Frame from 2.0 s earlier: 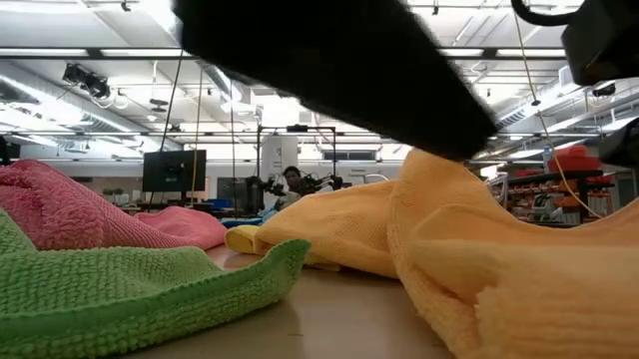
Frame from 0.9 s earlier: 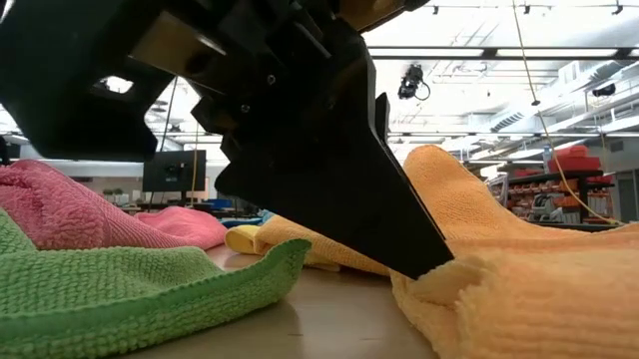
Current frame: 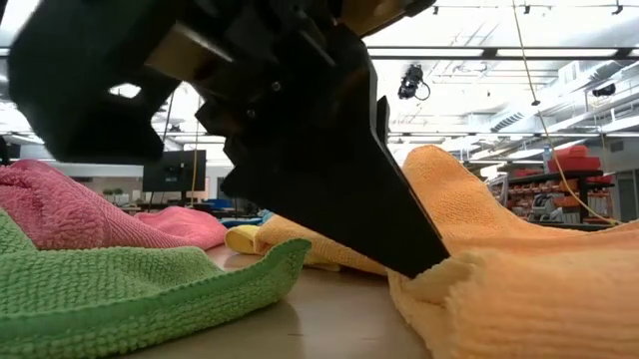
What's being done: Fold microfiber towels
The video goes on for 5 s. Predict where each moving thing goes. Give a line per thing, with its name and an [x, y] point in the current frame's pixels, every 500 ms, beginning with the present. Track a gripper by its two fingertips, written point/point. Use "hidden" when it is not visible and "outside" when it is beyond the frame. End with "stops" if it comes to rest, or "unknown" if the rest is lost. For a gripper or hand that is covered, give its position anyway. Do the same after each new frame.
orange microfiber towel: [523, 273] [521, 273] [518, 272] [515, 271] [516, 271] [517, 271] [517, 269] [516, 267] [513, 234] [506, 215] [502, 220]
robot's left gripper: [444, 261]/[449, 278] [441, 129]/[448, 128] [391, 149]/[392, 149] [384, 154]/[390, 144] [384, 177]/[401, 156] [413, 173]/[435, 152] [422, 192]/[444, 177] [441, 162]/[452, 154] [451, 91]/[451, 90] [439, 82]/[439, 82] [422, 105]/[422, 105]
robot's right gripper: outside outside/[620, 165] outside outside outside outside/[628, 184] outside/[627, 183] outside/[626, 183] outside/[611, 145] [482, 72]/[449, 84] [495, 98]/[435, 129]

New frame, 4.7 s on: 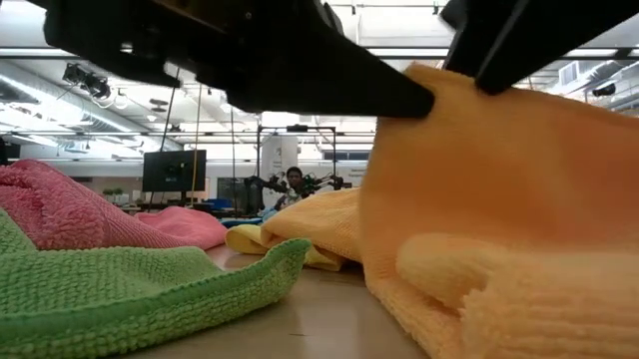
orange microfiber towel: [503, 217] [501, 222] [498, 226] [496, 229] [496, 229] [496, 229] [499, 210] [503, 185] [499, 177] [493, 184] [497, 208]
robot's left gripper: [428, 101]/[427, 100] [420, 110]/[419, 109] [415, 123]/[414, 122] [414, 123]/[414, 123] [415, 125]/[415, 125] [415, 125]/[415, 124] [415, 125]/[415, 124] [437, 46]/[437, 42] outside [396, 53]/[394, 49] [400, 151]/[399, 150]
robot's right gripper: [483, 93]/[435, 110] [573, 76]/[481, 125] outside/[561, 43] outside outside outside outside outside outside outside outside

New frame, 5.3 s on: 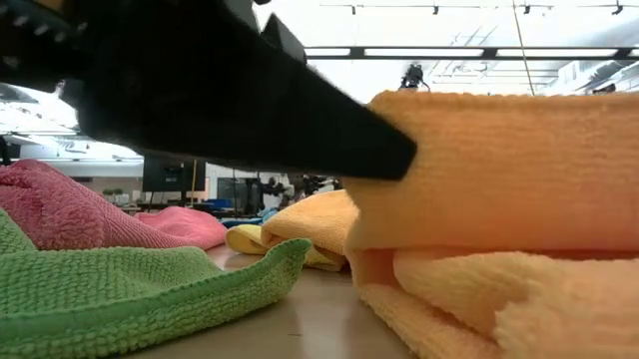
orange microfiber towel: [500, 224] [506, 245] [527, 282] [535, 283] [540, 284] [543, 284] [546, 284] [550, 285] [552, 286] [557, 289] [561, 291]
robot's left gripper: [402, 165]/[399, 162] [409, 239]/[406, 240] [486, 319]/[486, 335] [484, 309]/outside [497, 286]/[504, 342] [497, 285]/[505, 344] [497, 282]/[508, 333] [498, 280]/[508, 326] stops
robot's right gripper: outside outside outside outside outside outside outside outside [637, 125]/[608, 135] [617, 291]/[591, 289] [533, 151]/[503, 158]

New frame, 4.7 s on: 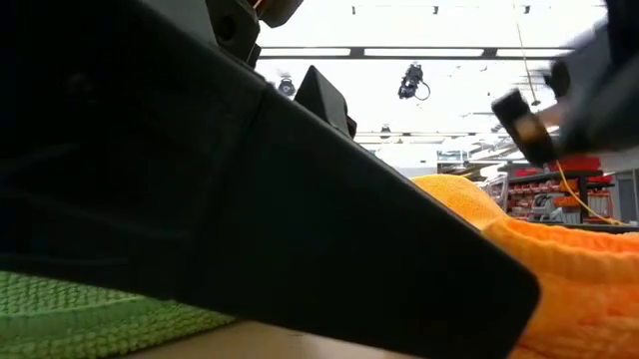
orange microfiber towel: [559, 290] [563, 291] [566, 291] [564, 271] [567, 267] [570, 266] [571, 269] [597, 267] [612, 259] [608, 250] [606, 245]
robot's left gripper: [499, 277]/[510, 323] [499, 277]/[510, 324] [498, 280]/[508, 327] [498, 280]/[508, 329] [500, 277]/[510, 324] [500, 277]/[511, 321] [500, 276]/[511, 320] [501, 276]/[511, 319] outside [578, 140]/outside [569, 154]/[628, 181]
robot's right gripper: [585, 138]/[557, 147] [558, 348]/[525, 339] outside/[635, 99] outside outside outside outside outside outside outside outside

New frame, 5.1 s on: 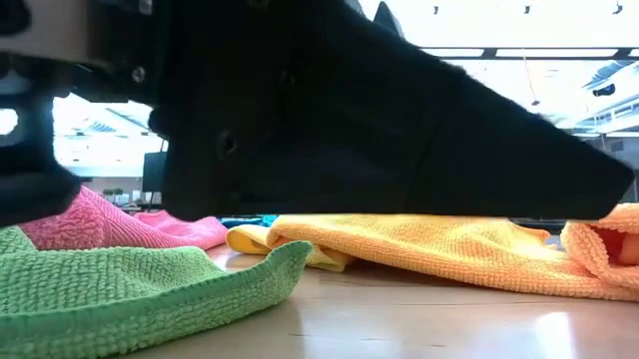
orange microfiber towel: [606, 245] [607, 245] [615, 241] [631, 239] [610, 207] [596, 181] [605, 172] [610, 166] [608, 177] [621, 182] [624, 184]
robot's left gripper: [566, 159]/[623, 190] [564, 166]/[615, 204] [585, 117]/outside [627, 90]/outside outside outside outside outside outside outside outside

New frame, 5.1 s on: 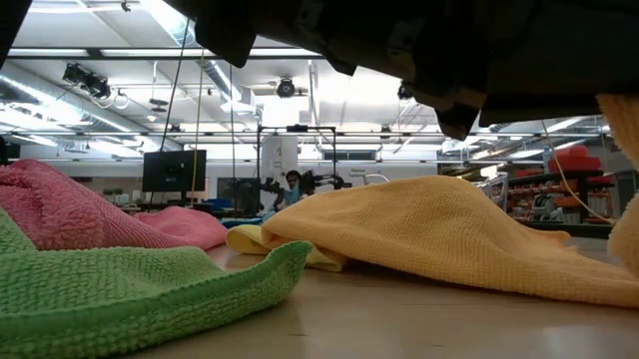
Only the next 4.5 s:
orange microfiber towel: [624, 184] [627, 163] [628, 150] hidden hidden [634, 236] [633, 239] [632, 242] [634, 243] hidden

